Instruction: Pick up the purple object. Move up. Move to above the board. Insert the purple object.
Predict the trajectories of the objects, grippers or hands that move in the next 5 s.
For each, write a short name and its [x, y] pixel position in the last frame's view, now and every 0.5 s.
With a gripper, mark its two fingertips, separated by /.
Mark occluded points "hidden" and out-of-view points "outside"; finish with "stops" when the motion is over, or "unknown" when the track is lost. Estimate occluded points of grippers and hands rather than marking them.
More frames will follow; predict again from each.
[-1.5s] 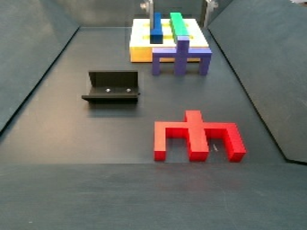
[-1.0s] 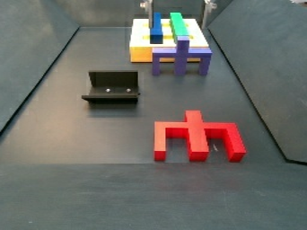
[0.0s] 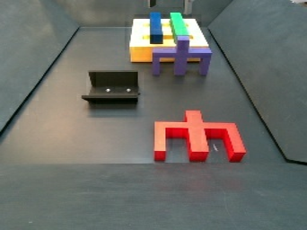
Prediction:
purple three-pronged block: [182, 56] [182, 56] [182, 56] [182, 56] [182, 56] [182, 56] [182, 56] [182, 56] [182, 55] [182, 55] [183, 49]
gripper: [152, 5]/[185, 12] [157, 13]/[180, 22] [165, 22]/[180, 34] [171, 23]/[179, 36] [179, 29]/[184, 41] [180, 36]/[185, 49] [184, 38]/[188, 52] [183, 38]/[187, 52] [184, 41]/[186, 47] stops

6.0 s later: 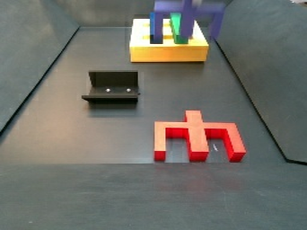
purple three-pronged block: [188, 12] hidden hidden hidden hidden hidden hidden hidden hidden hidden [168, 0]
gripper: outside/[195, 4] outside outside outside outside outside outside outside outside outside outside

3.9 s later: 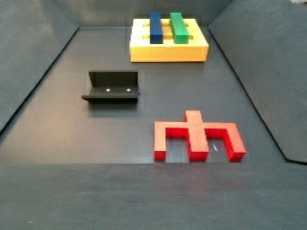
purple three-pronged block: hidden hidden [168, 0] [169, 0] [170, 1] [169, 2] [167, 3] [167, 4] [167, 7] [167, 11] [167, 12]
gripper: outside outside outside outside outside outside outside outside outside outside/[170, 1] outside/[170, 2]

